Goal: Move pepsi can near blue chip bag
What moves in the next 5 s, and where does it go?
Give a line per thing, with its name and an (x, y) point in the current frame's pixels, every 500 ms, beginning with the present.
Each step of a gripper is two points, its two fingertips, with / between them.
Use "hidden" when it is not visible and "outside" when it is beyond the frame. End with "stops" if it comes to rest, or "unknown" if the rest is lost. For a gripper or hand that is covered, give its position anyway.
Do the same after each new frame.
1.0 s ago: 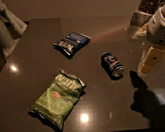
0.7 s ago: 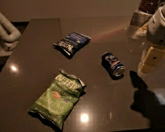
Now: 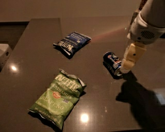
blue pepsi can: (114, 64) (114, 64) (114, 64) (114, 64) (113, 64) (115, 64) (114, 63) (109, 60) (98, 53) (91, 51) (88, 51)
robot gripper: (123, 71)/(129, 37) (109, 68)/(122, 41) (99, 65)/(117, 42) (97, 65)/(117, 45) (94, 65)/(116, 47) (97, 66)/(117, 51) (100, 64)/(114, 53) (99, 60)/(109, 51) (88, 53)/(97, 45) (81, 52)/(90, 44) (78, 53)/(87, 44)

